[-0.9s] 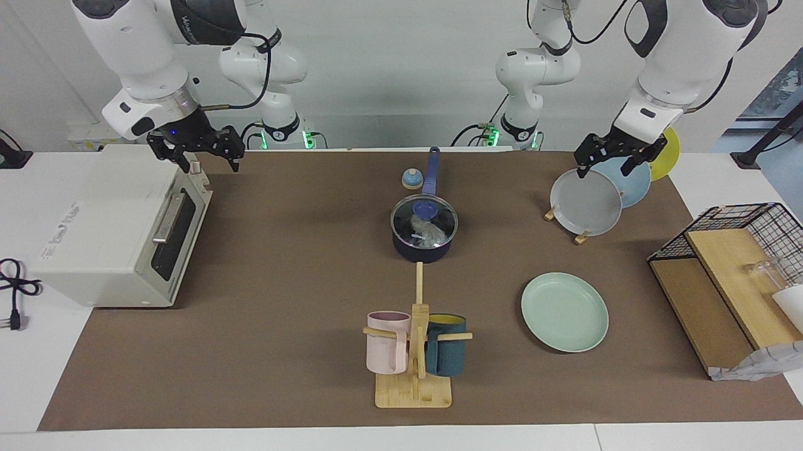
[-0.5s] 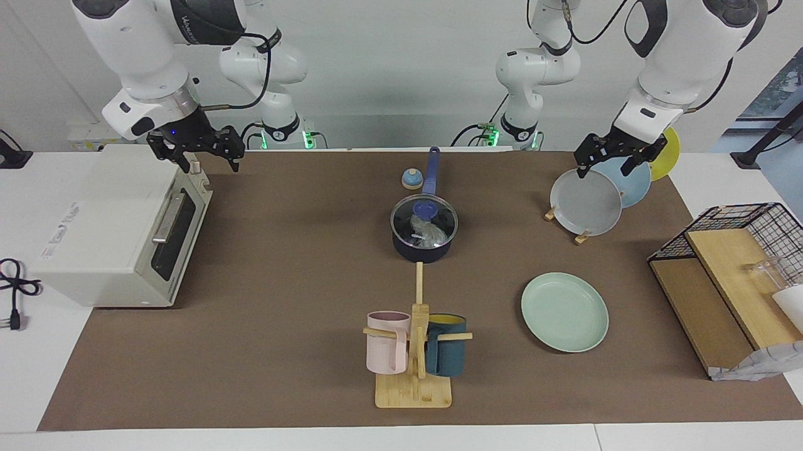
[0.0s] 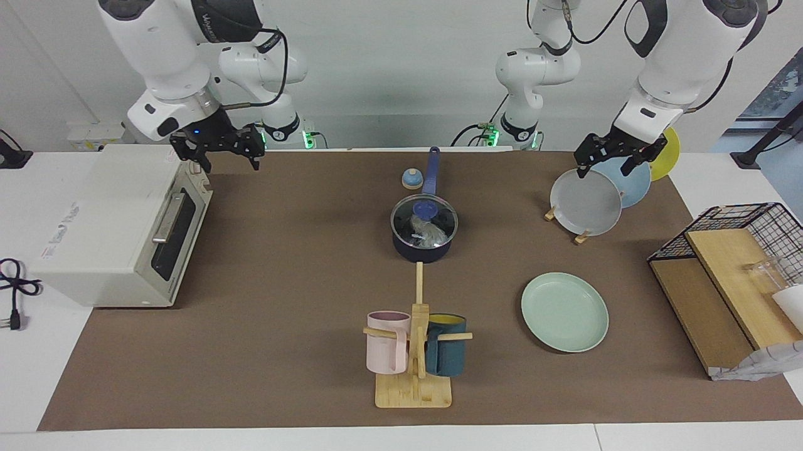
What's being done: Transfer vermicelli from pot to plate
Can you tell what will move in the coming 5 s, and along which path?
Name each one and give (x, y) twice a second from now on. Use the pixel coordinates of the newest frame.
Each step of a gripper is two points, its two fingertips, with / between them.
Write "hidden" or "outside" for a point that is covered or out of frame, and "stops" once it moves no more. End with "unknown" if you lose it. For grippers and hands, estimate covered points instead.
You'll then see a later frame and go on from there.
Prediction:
glass lid with blue knob: (424, 222) (424, 222) (424, 222) (424, 222) (424, 222) (424, 222) (417, 224) (363, 243) (310, 260) (277, 269) (271, 267)
robot's left gripper: (583, 175)/(624, 172) (583, 175)/(624, 172) (583, 175)/(624, 172) (583, 175)/(624, 172) (583, 175)/(624, 172) (584, 175)/(624, 172) (590, 177)/(630, 174) (574, 181)/(615, 178) (469, 199)/(507, 197) (418, 227)/(451, 224) (410, 231)/(442, 227)
robot's right gripper: (209, 169)/(253, 167) (305, 180)/(347, 178) (380, 198)/(419, 197) (405, 203)/(442, 203) (409, 210)/(443, 209) (412, 212)/(437, 212) (409, 212)/(433, 211) (348, 231)/(374, 229) (285, 249)/(313, 244) (262, 261)/(288, 257) (257, 259)/(281, 255)

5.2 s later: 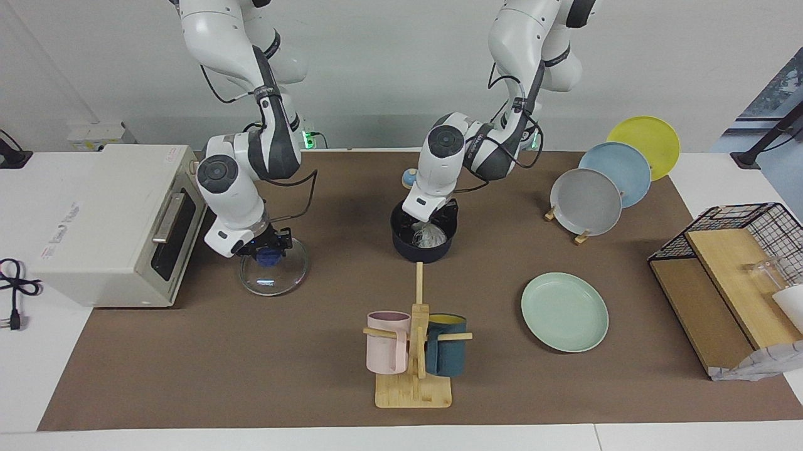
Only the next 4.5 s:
white vermicelli bundle: (427, 232) (428, 234) (443, 227) (535, 245) (577, 287) (571, 312) stops
robot's left gripper: (408, 232)/(439, 227) (416, 234)/(429, 231) (440, 214)/(446, 213) (546, 228)/(552, 226) (580, 279)/(586, 278) (571, 302)/(577, 302) (568, 308)/(575, 308) (568, 279)/(604, 280) (586, 206)/(628, 206) (578, 174)/(618, 172)
robot's right gripper: (258, 258)/(283, 254) (256, 255)/(286, 250) (246, 245)/(283, 239) (225, 206)/(267, 200) (226, 187)/(270, 182) (204, 172)/(249, 169) (190, 172)/(234, 170) (189, 168)/(232, 166) (182, 165)/(227, 164) (171, 168)/(216, 168)

